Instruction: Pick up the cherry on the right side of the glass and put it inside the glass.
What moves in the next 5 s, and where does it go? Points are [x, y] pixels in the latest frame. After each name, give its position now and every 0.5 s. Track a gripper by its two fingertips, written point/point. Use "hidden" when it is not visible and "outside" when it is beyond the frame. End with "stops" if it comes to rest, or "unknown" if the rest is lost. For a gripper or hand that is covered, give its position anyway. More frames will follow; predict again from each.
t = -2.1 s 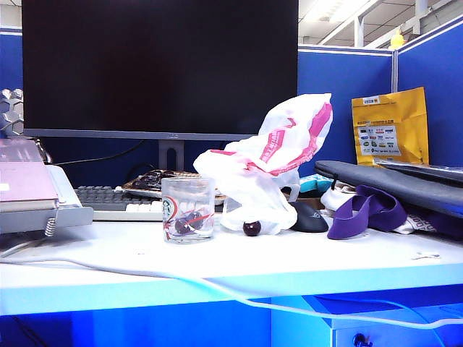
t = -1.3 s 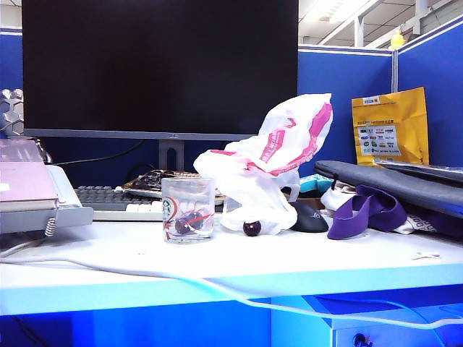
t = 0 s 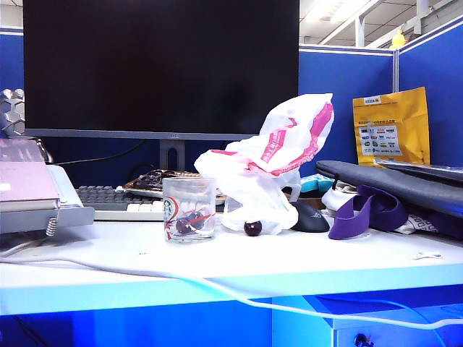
white and pink plastic bag: [264, 164] [264, 164] [264, 164] [264, 164] [269, 162] [278, 155] [296, 161] [296, 166] stops
robot's right gripper: outside [315, 70]/[316, 70] [268, 107]/[268, 107] [239, 144]/[239, 144] [254, 176]/[255, 177] [279, 150]/[279, 150] [332, 136]/[333, 135] [347, 99]/[348, 99] [293, 129]/[293, 129] [261, 140]/[262, 140] [245, 187]/[272, 198]

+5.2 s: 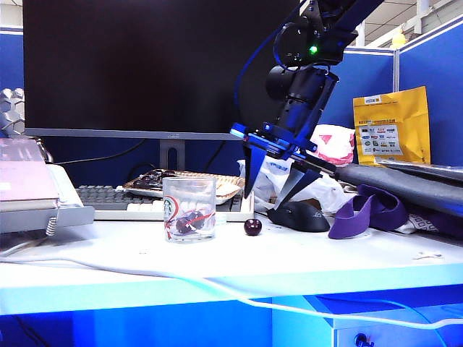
dark red cherry: [252, 228] [252, 228] [252, 228] [252, 228] [251, 227] [248, 204] [248, 163] [222, 146] [195, 130] [192, 147] [193, 183]
robot's right gripper: [245, 198]/[274, 210] [238, 196]/[265, 208] [238, 213]/[266, 225] [236, 222]/[263, 234] [242, 226]/[258, 232] [242, 214]/[254, 219] [242, 162]/[253, 167] [225, 128]/[236, 135] [190, 125]/[201, 133] [180, 139]/[193, 145] [179, 152]/[197, 159]

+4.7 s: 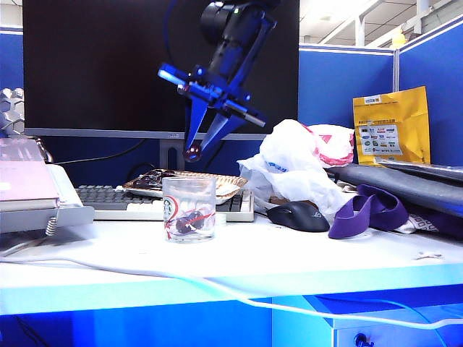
dark red cherry: [192, 154] [194, 202] [197, 213] stops
robot's right gripper: [184, 150]/[197, 155] [172, 149]/[203, 162] [210, 119]/[211, 119] outside outside outside outside outside outside outside outside

